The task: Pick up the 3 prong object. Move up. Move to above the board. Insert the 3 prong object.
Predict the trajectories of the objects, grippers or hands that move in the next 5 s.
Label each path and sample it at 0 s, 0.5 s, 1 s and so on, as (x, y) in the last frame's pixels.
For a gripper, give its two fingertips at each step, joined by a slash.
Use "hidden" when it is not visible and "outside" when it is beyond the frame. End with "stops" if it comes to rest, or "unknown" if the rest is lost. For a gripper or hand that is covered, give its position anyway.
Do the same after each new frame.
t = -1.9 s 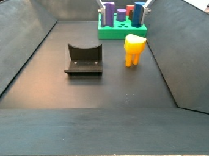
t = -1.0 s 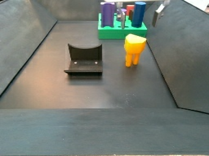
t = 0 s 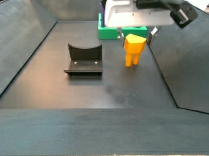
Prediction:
orange three-prong object: (134, 49) (134, 49) (134, 48) (134, 46) (134, 35) (133, 24) (133, 13) (132, 2) hidden hidden hidden
gripper: (124, 46)/(147, 44) (128, 48)/(142, 47) (130, 48)/(141, 47) (129, 47)/(139, 47) (130, 38)/(141, 37) (128, 26)/(140, 25) (126, 7)/(138, 6) outside outside outside outside

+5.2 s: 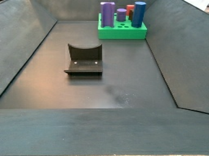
orange three-prong object: hidden hidden (129, 0) (128, 1) (128, 7) (128, 7) (127, 8) (126, 10) (124, 11) (125, 13) (124, 14)
gripper: outside outside outside outside (124, 3)/(132, 4) (125, 3)/(133, 4) (121, 3)/(129, 4) (118, 6)/(126, 6) (120, 8)/(128, 8) (122, 10)/(129, 11) (121, 11)/(128, 12)

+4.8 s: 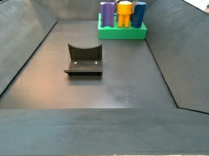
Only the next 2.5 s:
orange three-prong object: (124, 14) (124, 14) (125, 18) (125, 19) (123, 20) (123, 21)
gripper: (121, 10)/(129, 11) (121, 11)/(128, 12) (121, 14)/(129, 15) (121, 16)/(129, 17) (119, 16)/(127, 17) (119, 18)/(126, 19)

